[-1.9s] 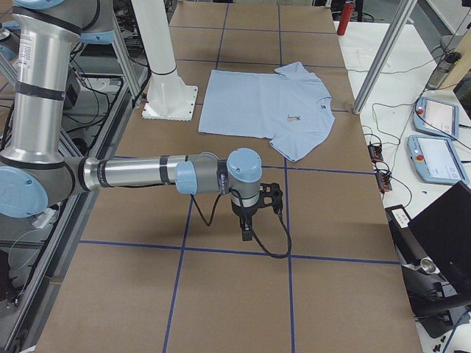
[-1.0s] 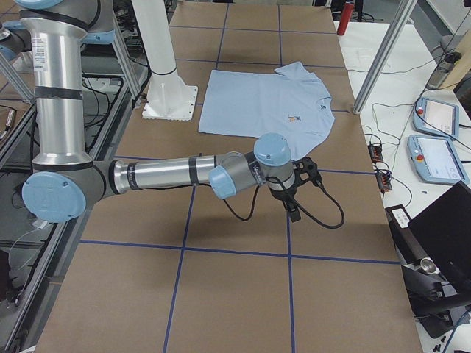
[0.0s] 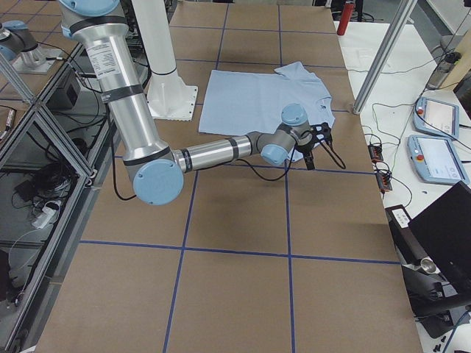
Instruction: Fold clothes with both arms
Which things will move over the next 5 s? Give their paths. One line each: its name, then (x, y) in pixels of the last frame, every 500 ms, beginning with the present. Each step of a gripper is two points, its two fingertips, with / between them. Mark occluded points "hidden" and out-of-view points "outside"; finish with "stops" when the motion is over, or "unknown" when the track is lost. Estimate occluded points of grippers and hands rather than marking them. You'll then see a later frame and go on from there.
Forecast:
robot's left gripper: outside outside outside outside outside outside outside outside outside outside (299, 9)/(293, 15)
robot's right gripper: (307, 149)/(311, 166) (299, 150)/(302, 162) (295, 152)/(298, 163) (295, 156)/(297, 162) (300, 151)/(300, 151) (299, 126)/(299, 126) (299, 115)/(299, 115) (300, 112)/(300, 112) (302, 105)/(302, 109) (315, 100)/(318, 112) (322, 119)/(329, 135)

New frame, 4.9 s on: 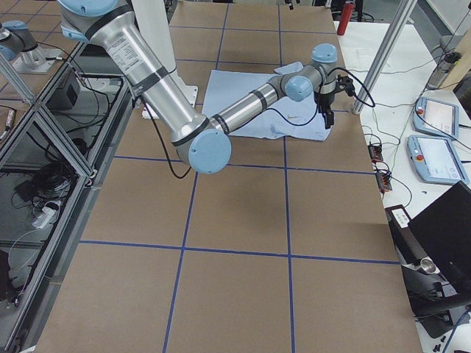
robot's left gripper: (298, 5)/(291, 11) (300, 24)/(297, 29) (299, 47)/(299, 51) (298, 57)/(298, 62) (297, 61)/(297, 65) (296, 63)/(296, 66) (297, 64)/(297, 65) (297, 65)/(297, 65) (294, 78)/(294, 78) (295, 84)/(295, 84) (294, 82)/(295, 85)
robot's right gripper: (321, 114)/(327, 128) (323, 141)/(333, 159) (319, 152)/(328, 171) stops

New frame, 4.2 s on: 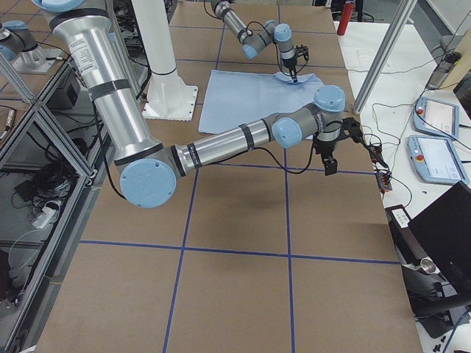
robot's left gripper: (295, 82)/(295, 83) (295, 84)/(295, 85) (291, 77)/(291, 83) (279, 62)/(277, 69) (258, 55)/(257, 60) (235, 59)/(236, 64) (220, 65)/(221, 69) (217, 69)/(217, 74) (215, 71)/(216, 75) stops
robot's right gripper: (319, 154)/(327, 173) (319, 153)/(328, 173) (314, 143)/(320, 162) (284, 119)/(285, 136) (244, 108)/(238, 124) (218, 104)/(210, 119) (214, 104)/(205, 119) (213, 106)/(205, 121) (214, 106)/(205, 121) (213, 107)/(205, 122) (209, 111)/(200, 125)

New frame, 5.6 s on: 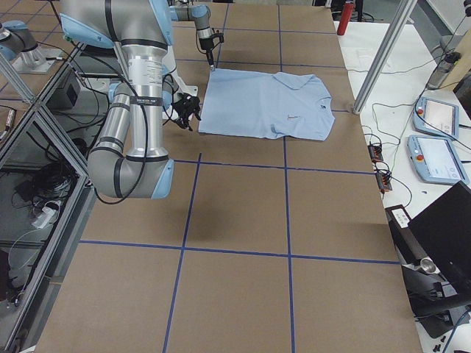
light blue t-shirt: (266, 105) (266, 105) (266, 105) (266, 105) (266, 105) (265, 105) (256, 101) (248, 98) (257, 102) (265, 104) (269, 105)
robot's left gripper: (213, 72)/(213, 72) (213, 72)/(213, 72) (213, 72)/(213, 72) (213, 72)/(213, 72) (213, 72)/(213, 72) (213, 71)/(213, 71) (205, 54)/(205, 54) (204, 37)/(204, 37) (223, 37)/(223, 37) (257, 46)/(257, 46) (281, 55)/(281, 55)
robot's right gripper: (200, 121)/(192, 131) (201, 121)/(193, 131) (203, 126)/(196, 135) (202, 127)/(197, 134) (201, 130)/(198, 133) (202, 127)/(202, 127) (196, 105)/(196, 105) (199, 95)/(199, 95) (223, 93)/(223, 93) (256, 99)/(256, 99) (281, 110)/(281, 110)

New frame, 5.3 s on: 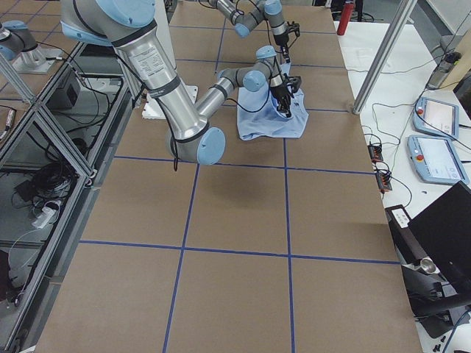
robot's left gripper: (288, 63)/(288, 63) (290, 65)/(290, 66) (291, 62)/(291, 66) (292, 56)/(291, 65) (293, 54)/(292, 64) (290, 54)/(289, 63) (273, 57)/(272, 64) (248, 70)/(249, 75) (242, 74)/(243, 77) stops
robot's right gripper: (289, 117)/(289, 117) (293, 122)/(293, 122) (295, 120)/(295, 126) (296, 117)/(298, 126) (297, 116)/(299, 125) (292, 107)/(294, 119) (280, 103)/(279, 118) (277, 105)/(276, 120) stops

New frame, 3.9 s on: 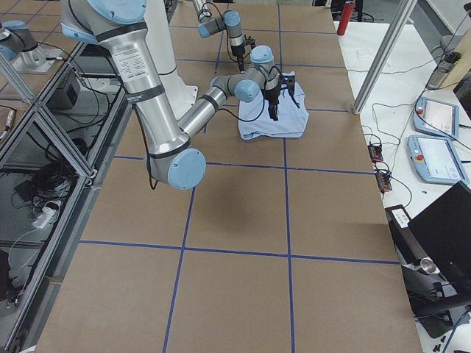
light blue t-shirt: (272, 107) (272, 107) (272, 107) (272, 106) (273, 104) (273, 102) (279, 93) (295, 84) stops
robot's left gripper: (243, 73)/(243, 77) (242, 74)/(242, 75) (242, 73)/(242, 75) (241, 74)/(242, 76) (242, 75)/(242, 76) (251, 69)/(251, 70) (281, 59)/(281, 59) (313, 56)/(313, 56) (314, 51)/(314, 54) (310, 45)/(308, 53) (310, 44)/(308, 53)
robot's right gripper: (277, 105)/(276, 120) (277, 104)/(276, 119) (277, 105)/(276, 120) (277, 105)/(276, 120) (277, 105)/(276, 120) (277, 106)/(276, 121) (277, 105)/(277, 120) (278, 104)/(277, 119) (282, 97)/(279, 111) (285, 91)/(279, 103) (279, 96)/(274, 106)

